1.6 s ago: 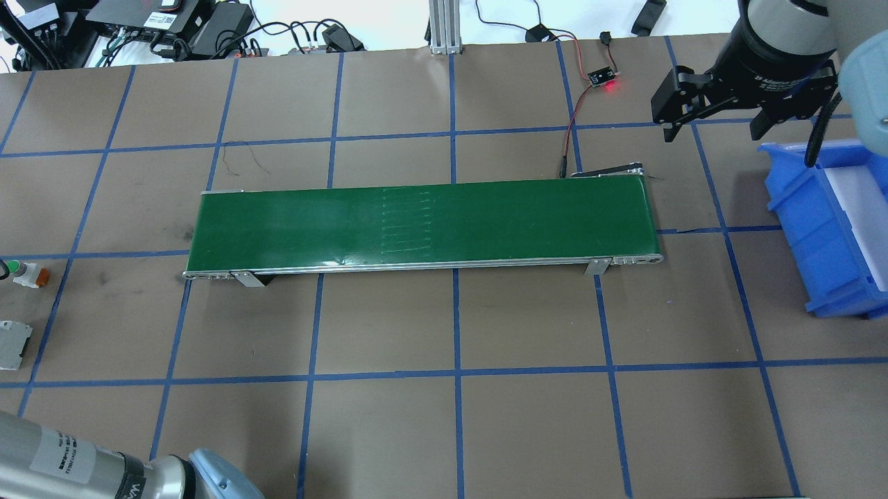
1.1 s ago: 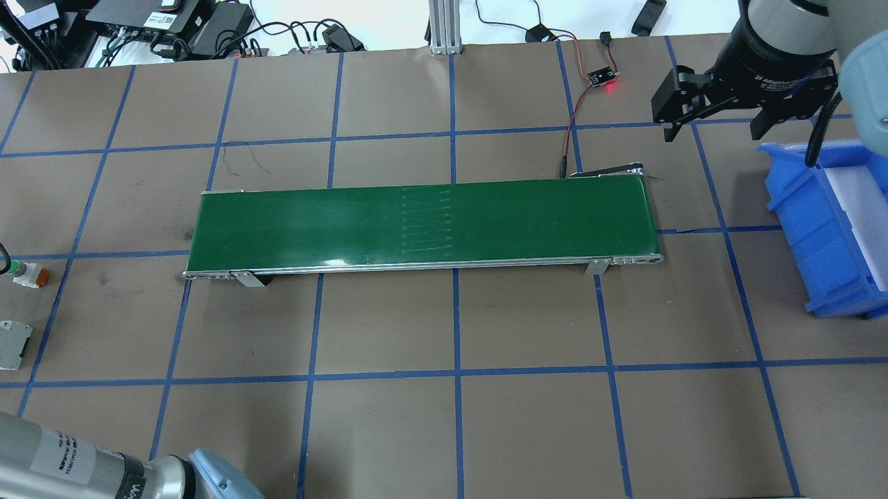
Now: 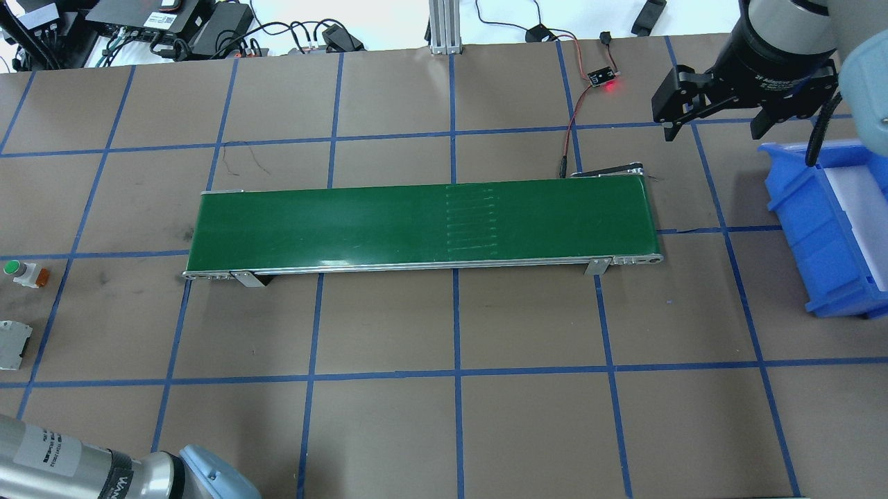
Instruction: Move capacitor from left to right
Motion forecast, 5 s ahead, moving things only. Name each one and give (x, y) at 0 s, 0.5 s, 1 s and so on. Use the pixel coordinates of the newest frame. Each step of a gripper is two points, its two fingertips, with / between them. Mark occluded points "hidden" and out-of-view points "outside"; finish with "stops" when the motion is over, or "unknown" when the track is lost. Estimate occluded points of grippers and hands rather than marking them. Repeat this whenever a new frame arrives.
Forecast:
dark cylindrical capacitor: hidden hidden hidden hidden hidden hidden hidden hidden (130, 187) (177, 192) (202, 200)
robot's left gripper: outside outside outside outside outside outside outside (58, 186)/(80, 188) (126, 195)/(146, 198) (177, 199)/(195, 203) (195, 206)/(212, 209)

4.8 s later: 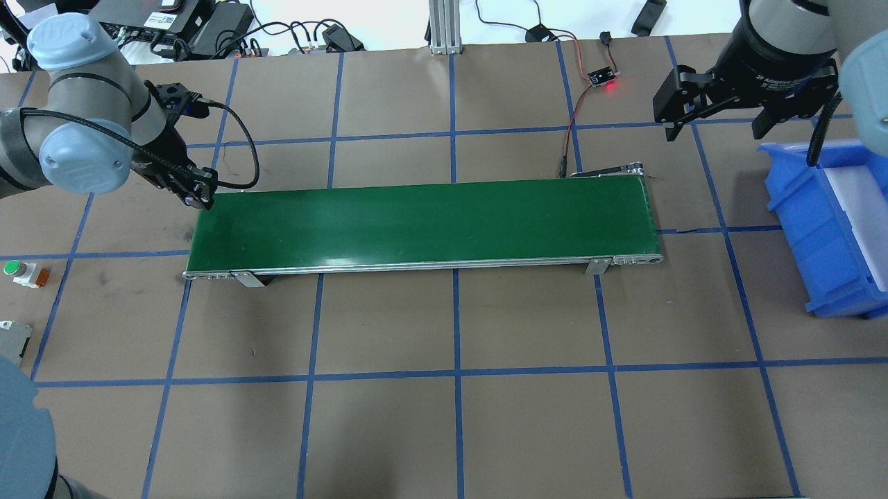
dark cylindrical capacitor: (197, 197) (206, 204) (207, 210) (213, 223) (220, 227) (252, 225) (290, 223) (313, 222) (335, 221) (357, 220) (378, 220)
robot's left gripper: (189, 202)/(206, 206) (198, 210)/(215, 212) (199, 217)/(217, 217) (206, 235)/(224, 234) (204, 238)/(228, 237) (183, 219)/(234, 216) (154, 164)/(210, 163) (139, 150)/(197, 151) (104, 141)/(169, 142) (113, 142)/(180, 137) (153, 184)/(215, 173)
robot's right gripper: (672, 133)/(754, 132) (673, 133)/(754, 132) (673, 133)/(754, 131) (673, 133)/(754, 131) (673, 133)/(754, 131) (673, 133)/(754, 131) (672, 133)/(753, 132) (671, 138)/(751, 134) (654, 147)/(728, 143) (623, 149)/(688, 148) (590, 161)/(649, 164)

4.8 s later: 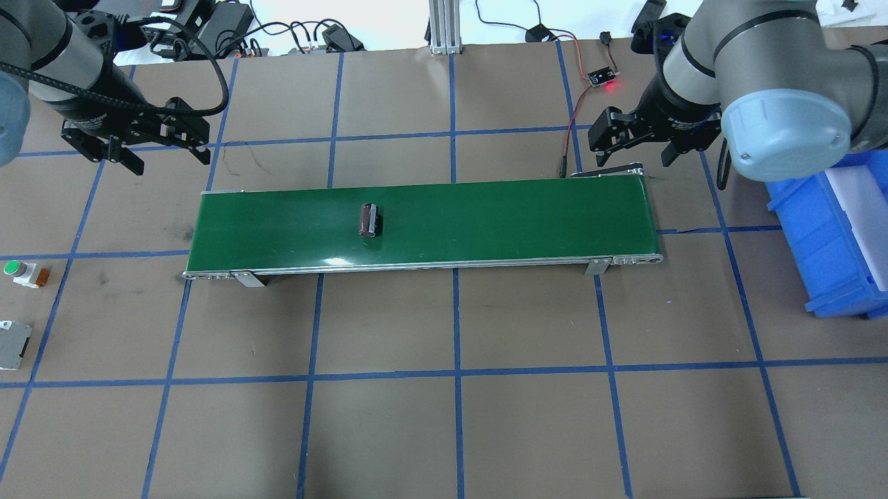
dark cylindrical capacitor: (369, 220) (391, 219) (413, 218) (435, 217) (456, 216) (477, 214) (499, 214) (515, 215) (530, 217) (545, 219) (637, 201)
robot's left gripper: (142, 171)/(205, 160) (161, 191)/(223, 181) (161, 196)/(223, 188) (150, 197)/(214, 193) stops
robot's right gripper: (605, 158)/(666, 159) (578, 165)/(635, 169) (571, 185)/(621, 189) (559, 200)/(608, 205) (537, 209)/(588, 213) (521, 207)/(570, 213) (516, 208)/(561, 214) (519, 214)/(562, 219) (523, 207)/(563, 214) (537, 220)/(555, 223) (587, 199)/(605, 201)

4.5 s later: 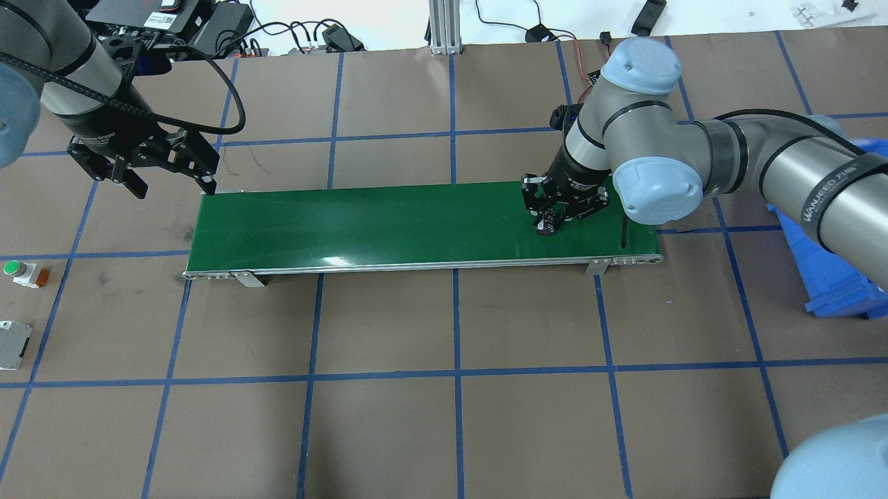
dark cylindrical capacitor: (547, 219) (645, 199) (744, 180) (813, 166) hidden (881, 230) (871, 226) (856, 220) (851, 220) stops
robot's right gripper: (537, 220)/(555, 224) (594, 196)/(613, 198) (691, 171)/(713, 169) (862, 176)/(887, 171) outside outside (875, 234)/outside (855, 222)/(872, 220) (854, 203)/outside outside outside

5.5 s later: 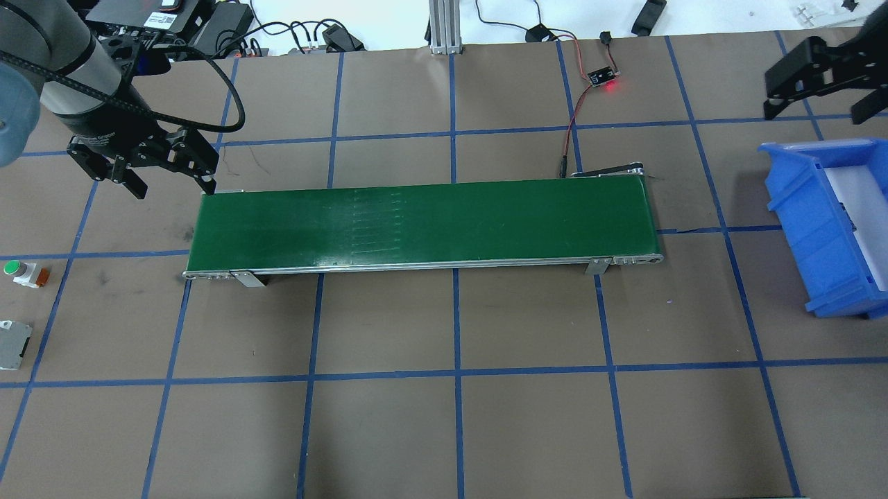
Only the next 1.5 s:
robot's right gripper: (778, 111)/(861, 115) (659, 123)/(738, 129) (617, 140)/(695, 149) (615, 142)/(693, 150)

